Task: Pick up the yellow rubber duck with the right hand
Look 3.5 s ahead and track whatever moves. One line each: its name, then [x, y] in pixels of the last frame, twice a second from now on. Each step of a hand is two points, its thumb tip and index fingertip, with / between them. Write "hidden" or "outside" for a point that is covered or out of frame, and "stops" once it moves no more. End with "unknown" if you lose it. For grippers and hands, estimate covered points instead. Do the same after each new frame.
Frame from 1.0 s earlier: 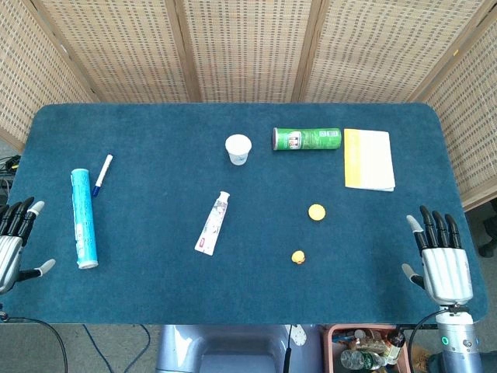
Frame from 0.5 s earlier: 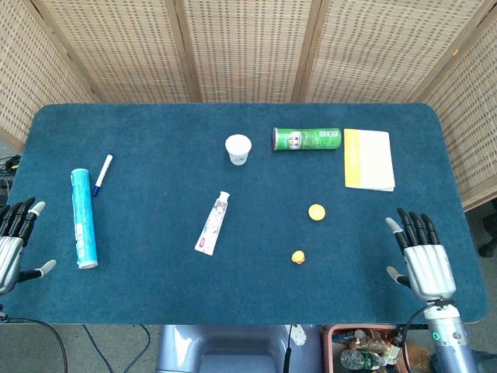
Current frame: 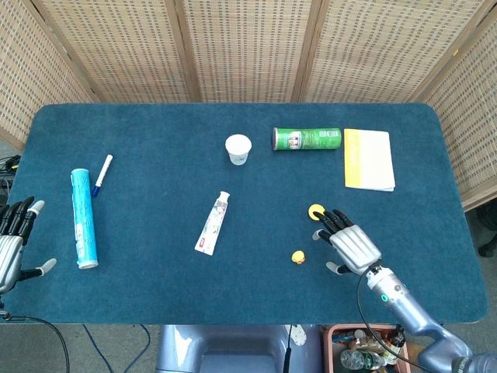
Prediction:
yellow rubber duck: [298, 257] [298, 257] [298, 252] [298, 238] [307, 217] [314, 210] stops
right robot hand: [328, 263]/[315, 237] [310, 264]/[299, 243] [305, 260]/[296, 243] [304, 244]/[297, 229] [312, 222]/[306, 209] [319, 215]/[313, 202] [321, 218]/[314, 204] [321, 220]/[308, 185]

